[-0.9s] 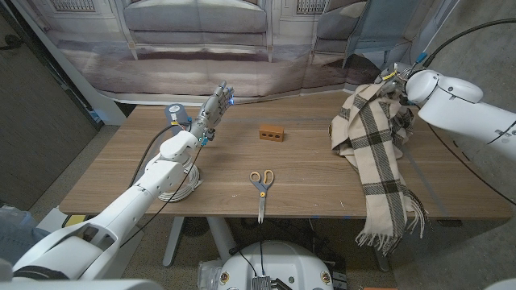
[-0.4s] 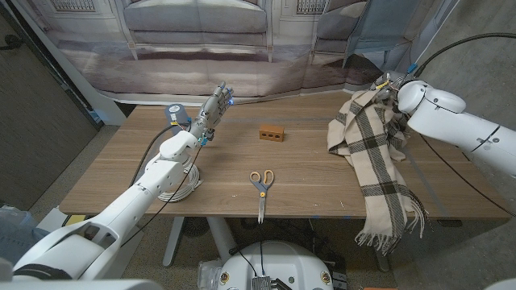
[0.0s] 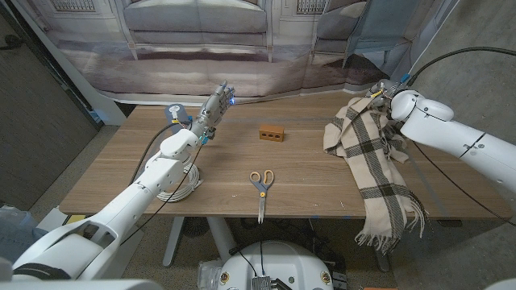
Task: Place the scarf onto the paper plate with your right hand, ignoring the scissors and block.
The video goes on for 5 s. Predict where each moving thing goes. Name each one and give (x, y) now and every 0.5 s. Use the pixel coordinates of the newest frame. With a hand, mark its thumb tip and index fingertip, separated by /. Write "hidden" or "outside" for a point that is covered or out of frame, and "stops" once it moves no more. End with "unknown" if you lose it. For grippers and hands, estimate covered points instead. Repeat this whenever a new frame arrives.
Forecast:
right robot hand: (364, 104)/(368, 95) (357, 107)/(361, 99) (352, 112)/(356, 104) (348, 118)/(352, 109) (346, 121)/(350, 112) (345, 122)/(349, 114) (344, 122)/(349, 114) (344, 122)/(348, 114) (342, 122)/(347, 114) stops

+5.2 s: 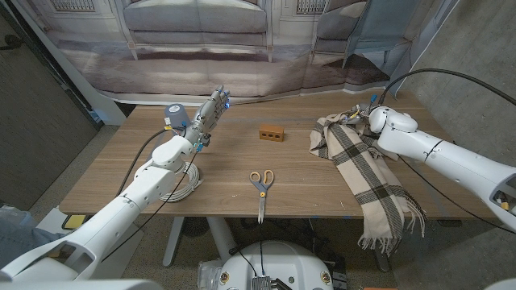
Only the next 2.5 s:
right robot hand: (339, 121)/(345, 114) (339, 120)/(347, 112) (340, 118)/(350, 110) (341, 114)/(353, 102) (341, 107)/(349, 95) (338, 103)/(343, 90)

